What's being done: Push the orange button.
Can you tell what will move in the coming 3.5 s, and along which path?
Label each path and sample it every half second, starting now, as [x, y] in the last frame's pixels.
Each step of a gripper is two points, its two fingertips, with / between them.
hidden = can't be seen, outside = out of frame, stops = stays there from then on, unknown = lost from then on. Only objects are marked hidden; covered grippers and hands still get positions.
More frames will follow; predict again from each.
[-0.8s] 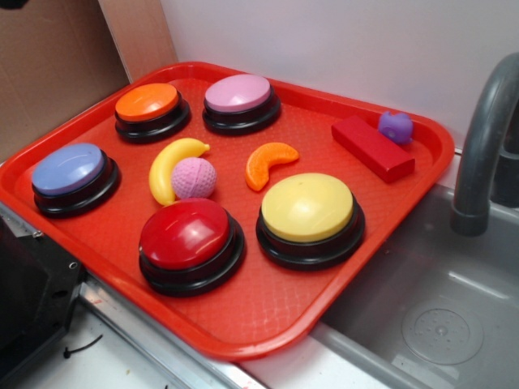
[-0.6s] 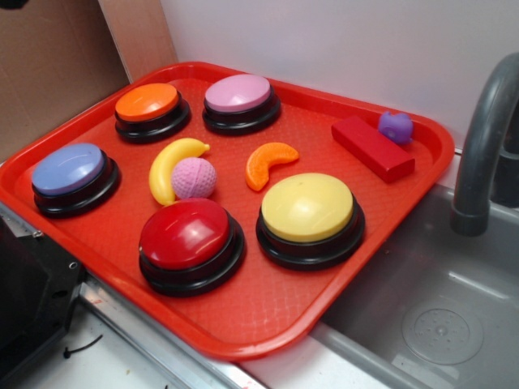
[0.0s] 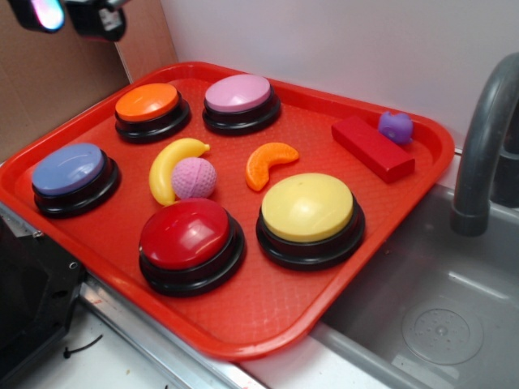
robot's right gripper: [57, 31]/[109, 37] [79, 73]/[122, 79] [92, 82]/[129, 94] [93, 82]/[130, 93] [120, 68]/[164, 78] [135, 86]/[179, 97] [131, 90]/[177, 102] [109, 73]/[157, 83]

